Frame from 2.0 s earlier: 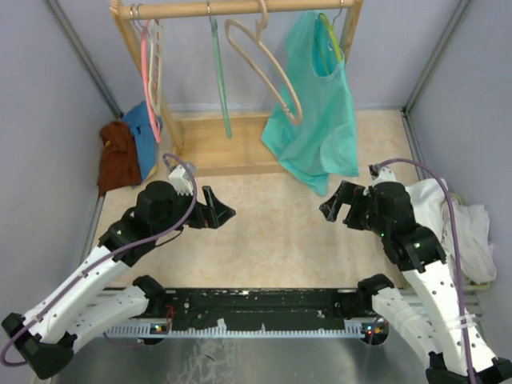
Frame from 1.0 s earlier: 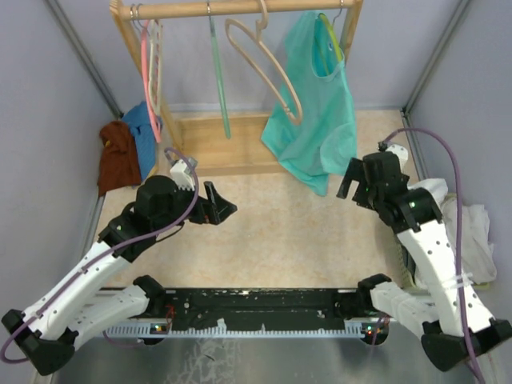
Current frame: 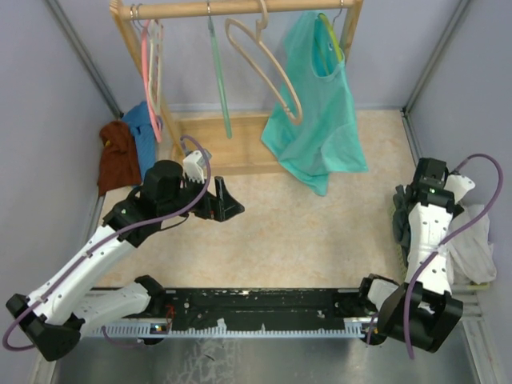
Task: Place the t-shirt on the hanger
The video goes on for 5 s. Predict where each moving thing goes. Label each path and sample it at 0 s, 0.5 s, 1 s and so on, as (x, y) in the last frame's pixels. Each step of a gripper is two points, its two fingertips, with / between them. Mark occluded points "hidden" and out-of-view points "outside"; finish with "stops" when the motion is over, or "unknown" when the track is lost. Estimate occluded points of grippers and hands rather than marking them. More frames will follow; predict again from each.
white t-shirt: hidden hidden hidden (421, 218) (417, 209) (417, 203) (413, 183) (395, 151) (367, 173) (342, 190) (334, 175)
robot's left gripper: (223, 202)/(244, 208) (225, 202)/(246, 208) (226, 203)/(247, 208) (226, 202)/(247, 208) (225, 202)/(246, 208) (224, 204)/(244, 211) (221, 203)/(241, 211) (215, 203)/(233, 212) (223, 206)/(237, 220) (238, 207)/(250, 218) (249, 231)/(261, 240)
robot's right gripper: (418, 214)/(433, 229) (406, 205)/(424, 224) (415, 214)/(415, 214) (429, 180)/(429, 180) (441, 139)/(441, 139) (423, 175)/(423, 175) (442, 95)/(442, 95) (440, 31)/(440, 31) (412, 44)/(412, 44) (351, 102)/(351, 102) (369, 65)/(369, 65)

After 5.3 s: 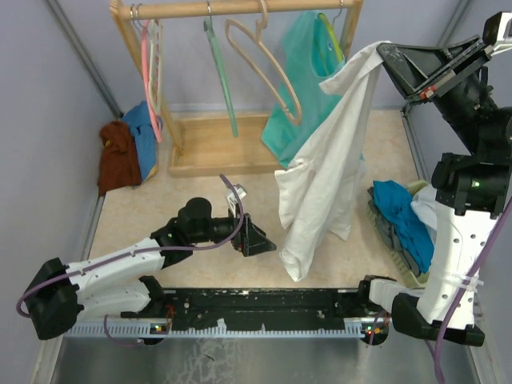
white t-shirt: (329, 164) (334, 155) (339, 147) (337, 145) (338, 144) (337, 149) (333, 164) (329, 177) (321, 184) (314, 192) (307, 199)
robot's left gripper: (266, 235)/(276, 247) (277, 243)/(284, 255) (297, 237)/(304, 246) (312, 250)/(314, 255) (294, 243)/(294, 244) (299, 252)/(304, 257) (312, 240)/(312, 241) (295, 237)/(295, 237) (280, 216)/(280, 216) (275, 208)/(275, 208) (275, 199)/(275, 199)
robot's right gripper: (377, 46)/(377, 46) (387, 26)/(387, 26) (386, 22)/(386, 22) (385, 23)/(385, 23) (375, 42)/(375, 42) (384, 28)/(384, 28) (383, 34)/(383, 34) (362, 90)/(362, 90) (348, 139)/(348, 139) (339, 167)/(339, 167) (330, 189)/(330, 189)

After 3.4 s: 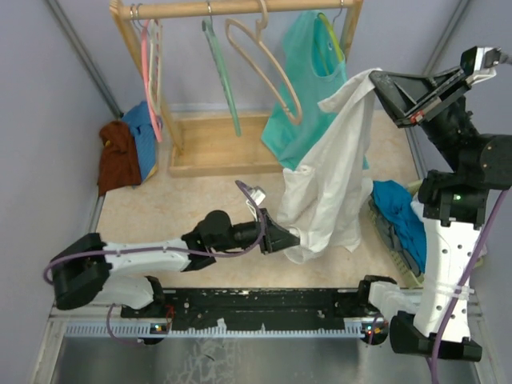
white t-shirt: (330, 175) (323, 183) (316, 190) (308, 198) (301, 205) (293, 213) (286, 220) (278, 228) (271, 235) (264, 243) (256, 250)
robot's left gripper: (301, 240)/(301, 240) (279, 219)/(279, 219) (279, 209)/(279, 209) (274, 199)/(274, 199) (274, 195)/(274, 195) (269, 192)/(269, 192) (236, 177)/(236, 177) (242, 199)/(242, 199) (267, 237)/(267, 237) (262, 248)/(262, 248) (264, 244)/(264, 244)
robot's right gripper: (369, 73)/(369, 73) (352, 130)/(352, 130) (341, 161)/(341, 161) (332, 185)/(332, 185) (327, 192)/(327, 192) (324, 194)/(324, 194) (322, 196)/(332, 201) (316, 191)/(325, 195) (297, 222)/(307, 226) (294, 233)/(305, 239) (288, 221)/(298, 229)

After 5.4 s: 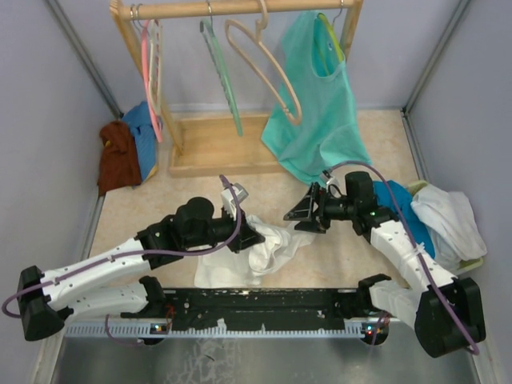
white t-shirt: (250, 256) (252, 255) (254, 254) (255, 253) (257, 252) (258, 251) (260, 250) (262, 250) (263, 249) stops
robot's left gripper: (264, 238)/(264, 238) (263, 235)/(263, 235) (262, 233)/(262, 233) (259, 233)/(259, 233) (253, 232)/(253, 232) (249, 233)/(249, 233) (245, 235)/(245, 235) (271, 199)/(271, 199) (262, 213)/(262, 213) (262, 221)/(262, 221) (265, 223)/(265, 223)
robot's right gripper: (285, 218)/(294, 227) (276, 223)/(286, 231) (270, 225)/(280, 233) (267, 223)/(276, 229) (271, 223)/(277, 224) (256, 232)/(262, 230) (265, 229)/(265, 229) (301, 202)/(302, 202) (309, 226)/(317, 225) (285, 226)/(295, 224) (275, 223)/(285, 222)

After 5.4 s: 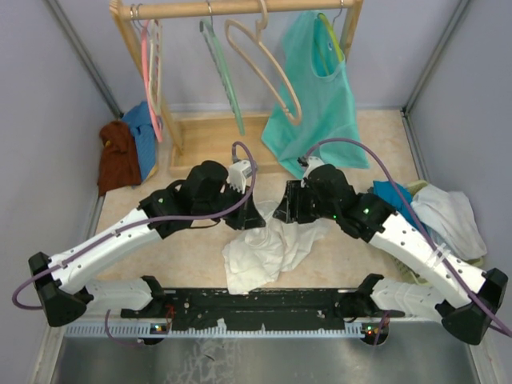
white t-shirt: (267, 246) (270, 239) (273, 232) (290, 237) (294, 240) (294, 242) (294, 244) (294, 246) (294, 248) (294, 251) (295, 254)
robot's left gripper: (265, 223)/(265, 223) (265, 222)/(265, 222) (277, 186)/(277, 186) (268, 191)/(268, 191) (255, 245)/(255, 245) (258, 233)/(258, 233) (259, 232)/(259, 232) (253, 200)/(253, 200) (255, 168)/(255, 168) (257, 243)/(257, 243) (269, 246)/(269, 246)
robot's right gripper: (275, 214)/(284, 213) (276, 208)/(279, 208) (304, 200)/(305, 200) (339, 208)/(340, 208) (302, 241)/(315, 240) (271, 231)/(281, 226) (268, 224)/(275, 221) (272, 197)/(272, 197) (328, 174)/(328, 174) (307, 238)/(308, 238) (299, 230)/(311, 227)

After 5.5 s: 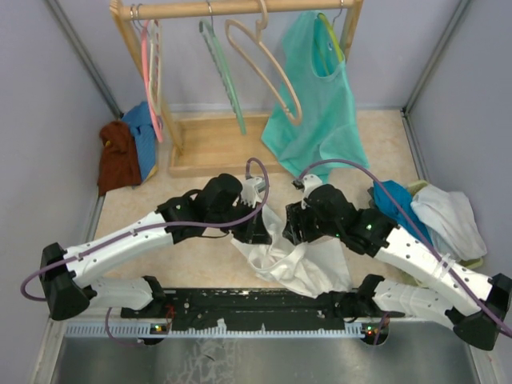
robot's left gripper: (271, 242)/(271, 242) (271, 238)/(271, 238) (273, 229)/(273, 229) (262, 234)/(269, 236) (251, 237)/(260, 239) (246, 240)/(255, 241) (243, 240)/(253, 241) (258, 238)/(268, 239) (261, 240)/(270, 241) (269, 239)/(280, 238) (275, 246)/(277, 246)
robot's right gripper: (284, 233)/(297, 227) (279, 230)/(290, 223) (291, 222)/(291, 222) (302, 212)/(302, 212) (304, 211)/(304, 211) (303, 209)/(303, 209) (304, 209)/(304, 209) (305, 209)/(305, 209) (306, 209)/(306, 209) (305, 217)/(305, 217) (306, 216)/(306, 216)

